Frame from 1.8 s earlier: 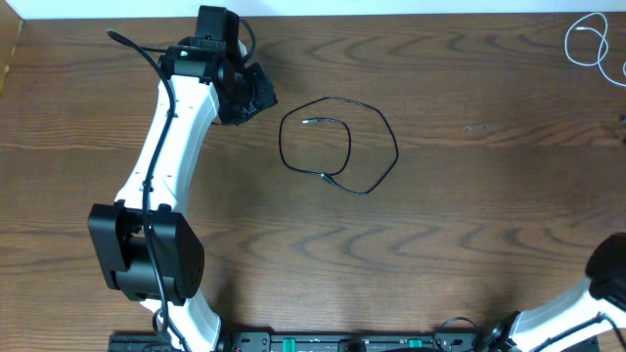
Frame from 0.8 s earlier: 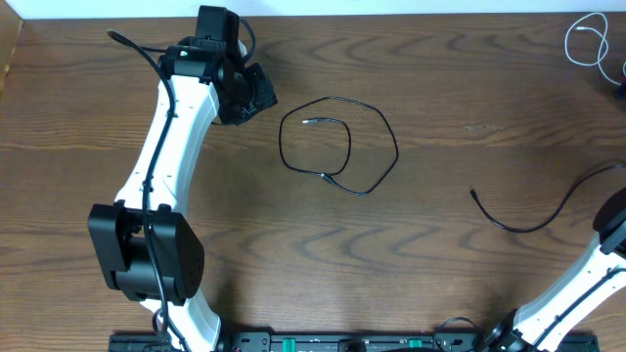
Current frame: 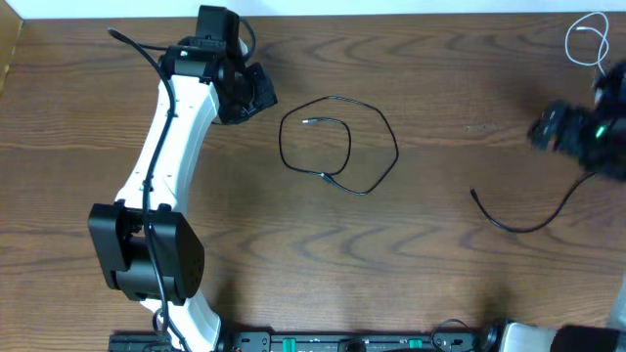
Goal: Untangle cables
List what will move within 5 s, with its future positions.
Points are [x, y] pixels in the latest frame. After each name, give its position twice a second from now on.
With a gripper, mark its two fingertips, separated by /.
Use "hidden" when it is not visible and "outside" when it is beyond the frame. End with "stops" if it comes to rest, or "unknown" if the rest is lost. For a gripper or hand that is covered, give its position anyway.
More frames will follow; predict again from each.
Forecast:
plain black cable: [548, 203] [548, 203] [548, 203] [548, 203] [548, 198] [585, 168] [614, 161] [595, 151] [562, 119] stops
robot's left gripper: [257, 109]/[274, 100] [255, 112]/[275, 102] [255, 113]/[276, 103] [255, 113]/[276, 102] [255, 114]/[276, 103] [255, 113]/[276, 103] [255, 114]/[276, 103] [255, 112]/[276, 101] [255, 110]/[276, 99] [249, 110]/[278, 96] [240, 112]/[274, 96]
robot's right gripper: [528, 141]/[580, 166] [486, 206]/[518, 235] [510, 218]/[517, 247] [514, 219]/[520, 245] [521, 230]/[521, 230] [609, 127]/[609, 127] outside outside outside [434, 80]/[462, 88] [373, 135]/[406, 140]

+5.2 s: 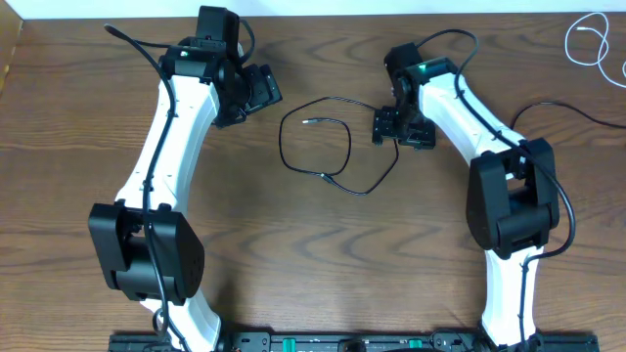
black cable with silver plugs: [337, 147] [331, 144] [322, 143] [335, 148] [362, 156] [383, 162] [380, 163] [389, 159] [427, 153] [481, 156] [523, 158]
robot's left gripper: [239, 113]/[275, 96] [236, 114]/[277, 95] [237, 114]/[278, 95] [237, 119]/[277, 99] [237, 119]/[277, 99] [244, 116]/[285, 98] [248, 115]/[290, 97] [248, 115]/[290, 97] [248, 113]/[290, 95] [249, 112]/[290, 94] [251, 108]/[292, 90]
robot's right gripper: [379, 141]/[413, 146] [357, 150]/[393, 156] [338, 146]/[366, 151] [349, 162]/[357, 163] [388, 170]/[391, 170] [416, 160]/[438, 157] [414, 165]/[414, 165] [420, 175]/[420, 175] [505, 101]/[505, 101] outside outside

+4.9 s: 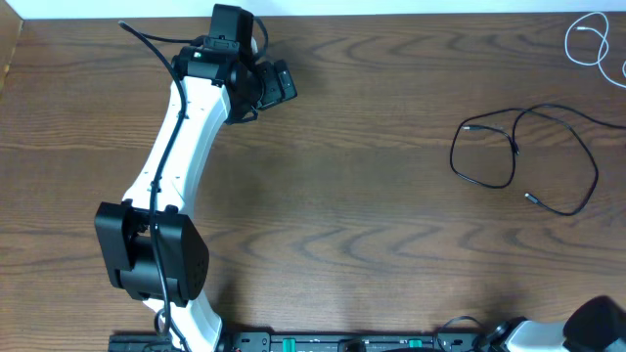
black cable with silver plugs: [523, 158] [523, 158] [523, 158] [523, 158] [523, 158] [523, 158] [541, 178] [570, 204] [583, 207] [596, 209] [604, 210]
plain black cable: [563, 121] [563, 121] [563, 121] [563, 121] [563, 121] [563, 121] [564, 125] [564, 131] [564, 135] [564, 138] [563, 140]
robot's right gripper: outside [598, 80]/[614, 86] [495, 121]/[510, 121] [452, 138]/[467, 141] [445, 151]/[461, 154] [445, 167]/[458, 169] [465, 184]/[465, 184] [563, 180]/[563, 180] outside [551, 95]/[569, 106] [500, 143]/[562, 146]

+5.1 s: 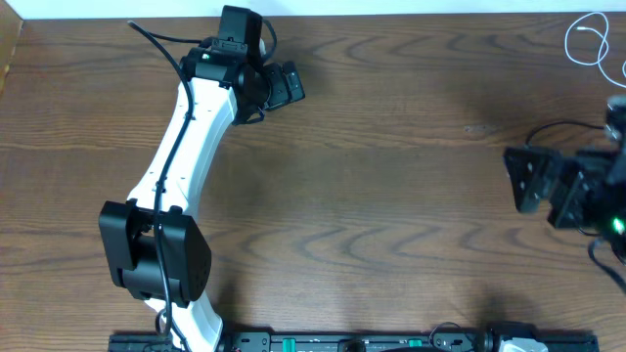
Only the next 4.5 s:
robot's left gripper: [255, 109]/[298, 91] [255, 109]/[298, 91] [255, 109]/[298, 91] [255, 109]/[298, 91] [255, 109]/[298, 91] [255, 109]/[298, 91] [216, 78]/[269, 70] [172, 165]/[226, 163] [184, 200]/[234, 199] [180, 200]/[231, 198]
robot's right gripper: [506, 151]/[571, 154] [509, 128]/[575, 131] [483, 179]/[543, 175] [473, 196]/[529, 194] stops

